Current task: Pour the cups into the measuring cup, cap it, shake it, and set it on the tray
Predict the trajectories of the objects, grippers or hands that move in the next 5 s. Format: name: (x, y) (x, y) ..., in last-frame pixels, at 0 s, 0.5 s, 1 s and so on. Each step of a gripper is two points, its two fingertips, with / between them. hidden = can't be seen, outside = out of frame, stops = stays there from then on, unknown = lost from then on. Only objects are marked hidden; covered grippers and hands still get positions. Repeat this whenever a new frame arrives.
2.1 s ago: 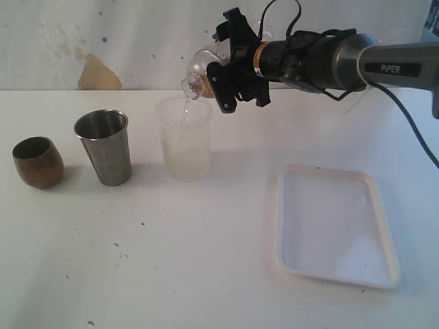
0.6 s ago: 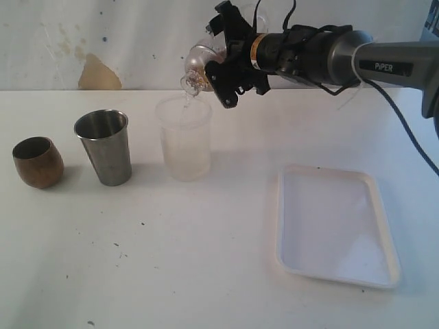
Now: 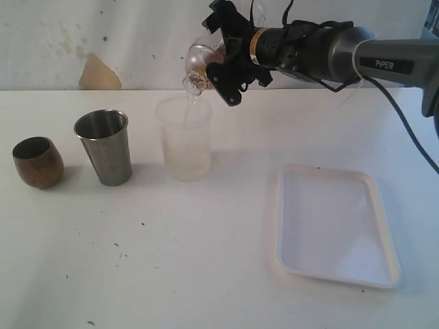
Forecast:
clear plastic measuring shaker cup: (221, 46) (218, 44) (216, 43) (214, 42) (213, 41) (205, 38) stops
robot's right gripper: (231, 59)/(207, 21) (229, 56)/(203, 20) (228, 55)/(201, 20) (224, 53)/(197, 18) (225, 51)/(196, 19) (216, 47)/(187, 14) stops

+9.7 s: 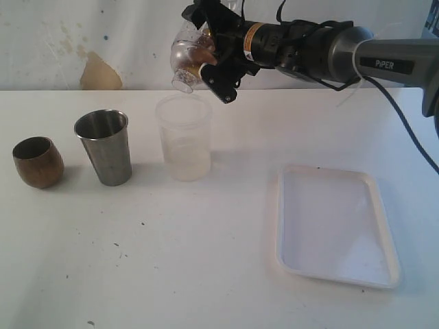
clear plastic measuring shaker cup: (204, 36) (204, 36) (204, 35) (210, 35) (221, 36) (234, 31) (252, 38) (297, 103) (319, 137) (325, 150) (332, 162)
robot's right gripper: (214, 47)/(187, 12) (214, 47)/(187, 12) (213, 48)/(188, 11) (210, 52)/(193, 7) (205, 54)/(241, 29) (219, 49)/(260, 40) (244, 28)/(286, 25) (274, 108)/(315, 92) (287, 149)/(329, 132) (300, 162)/(344, 145) (307, 160)/(354, 145)

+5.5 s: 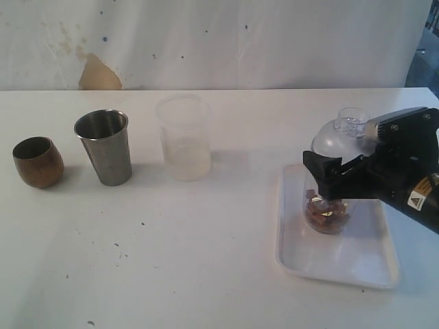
robot's right gripper: (305, 157)/(355, 141) (325, 115)/(377, 104) (413, 14)/(433, 13) outside outside outside outside outside outside outside outside

